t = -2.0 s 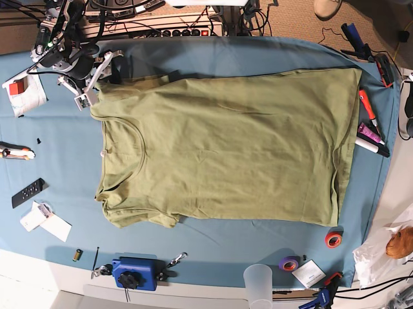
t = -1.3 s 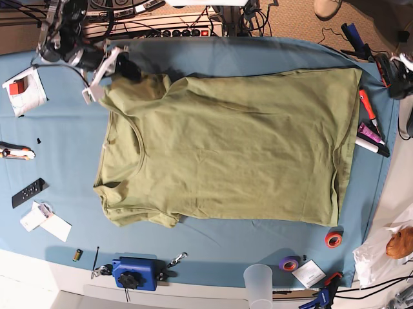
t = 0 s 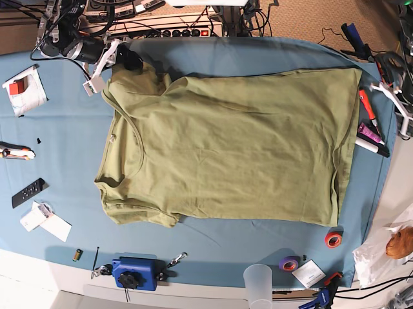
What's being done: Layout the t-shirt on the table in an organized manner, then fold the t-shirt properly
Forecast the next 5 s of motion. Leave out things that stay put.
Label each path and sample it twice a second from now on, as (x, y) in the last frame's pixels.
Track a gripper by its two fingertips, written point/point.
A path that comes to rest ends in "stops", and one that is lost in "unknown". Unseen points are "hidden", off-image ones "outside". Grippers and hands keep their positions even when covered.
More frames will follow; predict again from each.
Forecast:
robot's left gripper: (403, 138)/(402, 137) (409, 154)/(409, 154) (409, 167)/(409, 167) (382, 120)/(381, 120) (358, 91)/(344, 81) (347, 82)/(336, 71) (349, 82)/(348, 81) (349, 81)/(348, 80) (353, 76)/(352, 75) (343, 98)/(341, 97) (350, 104)/(348, 103)
robot's right gripper: (142, 55)/(140, 55) (141, 55)/(140, 56) (141, 55)/(140, 56) (141, 55)/(140, 56) (141, 55)/(140, 56) (141, 55)/(140, 56) (146, 54)/(145, 54) (123, 63)/(122, 63) (109, 67)/(108, 67) (107, 79)/(106, 79) (105, 87)/(104, 87)

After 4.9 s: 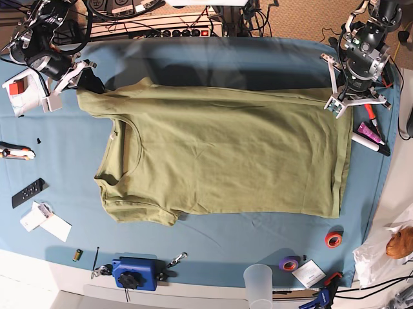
olive green t-shirt: (222, 151) (222, 151) (216, 158) (211, 149) (208, 159) (213, 171) (215, 180) (213, 187) (204, 194) stops
robot's left gripper: (348, 107)/(347, 106) (372, 102)/(370, 102) (390, 129)/(388, 129) outside outside outside outside (387, 236)/(386, 235) (347, 245)/(345, 245) (336, 259)/(325, 258) (338, 257)/(322, 255)
robot's right gripper: (104, 87)/(103, 87) (108, 96)/(107, 97) (80, 114)/(79, 115) (47, 145)/(45, 146) (17, 179)/(15, 179) (44, 198)/(42, 199) (43, 226)/(42, 226) (66, 226)/(65, 226) (69, 234)/(68, 234) (82, 238)/(74, 236) (76, 250)/(65, 247)

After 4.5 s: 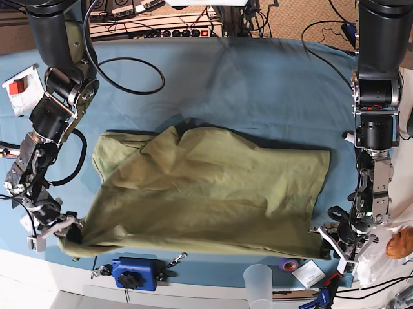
robot's left gripper: (336, 259)/(325, 258) (338, 257)/(322, 255) (331, 228)/(323, 227) (329, 182)/(321, 178) outside/(409, 193) outside/(409, 184) (411, 184)/(403, 183) (330, 142)/(323, 138) (324, 154)/(312, 149) (332, 163)/(320, 158) (312, 191)/(300, 187)
robot's right gripper: (82, 238)/(74, 236) (76, 250)/(65, 247) (73, 234)/(61, 233) (63, 178)/(52, 178) (87, 117)/(77, 117) (106, 138)/(97, 137) (123, 140)/(122, 140) (112, 180)/(111, 180) (112, 176)/(111, 176) stops

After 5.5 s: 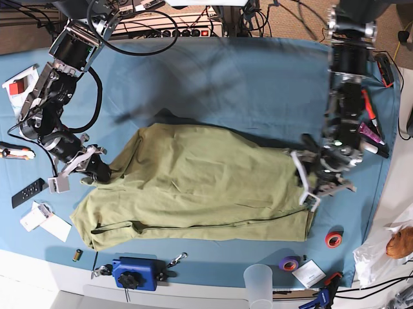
olive green t-shirt: (203, 190) (203, 190) (203, 190) (202, 190) (198, 190) (194, 190) stops
robot's left gripper: (313, 195)/(301, 189) (316, 160)/(306, 147) (314, 160)/(305, 146) (315, 169)/(307, 156) (318, 176)/(318, 175) (263, 207)/(262, 206) (271, 212)/(258, 203) (281, 216)/(268, 207) (277, 204)/(269, 198) (273, 195)/(271, 194) (277, 205)/(268, 200)

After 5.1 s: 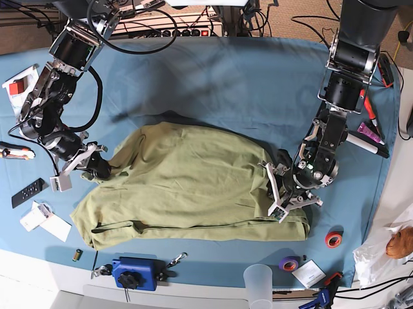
olive green t-shirt: (192, 189) (193, 189) (194, 190) (201, 191) (210, 187) (220, 171) (214, 157) (207, 146) (210, 142) (211, 144) (209, 153)
robot's left gripper: (279, 205)/(270, 199) (278, 198)/(277, 198) (287, 205)/(286, 205) (313, 186)/(312, 185) (325, 154)/(324, 154) (339, 127)/(338, 126) (330, 115)/(330, 115) (334, 96)/(333, 95) (336, 93)/(335, 93) (325, 133)/(324, 133) (349, 148)/(348, 149)
robot's right gripper: (110, 170)/(109, 170) (110, 169)/(109, 169) (110, 169)/(109, 169) (110, 169)/(109, 169) (105, 169)/(104, 169) (112, 126)/(111, 126) (90, 111)/(89, 112) (95, 75)/(94, 75) (94, 71)/(93, 71) (85, 97)/(84, 97) (86, 108)/(85, 108)

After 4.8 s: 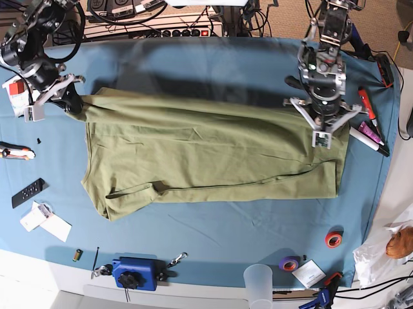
olive green t-shirt: (210, 151) (207, 157) (208, 160) (208, 162) stops
robot's left gripper: (330, 137)/(329, 137) (335, 153)/(334, 153) (338, 164)/(337, 164) (334, 172)/(333, 172) (335, 170)/(330, 170) (355, 168)/(341, 169) (347, 154)/(333, 152) (341, 141)/(328, 137) (342, 141)/(329, 137) (345, 142)/(332, 139) (345, 142)/(332, 139)
robot's right gripper: (82, 105)/(81, 105) (85, 117)/(84, 117) (84, 126)/(82, 126) (97, 141)/(96, 142) (96, 148)/(95, 148) (104, 155)/(94, 156) (67, 144)/(58, 143) (72, 117)/(63, 116) (100, 117)/(90, 118) (118, 112)/(109, 113) (116, 122)/(107, 122)

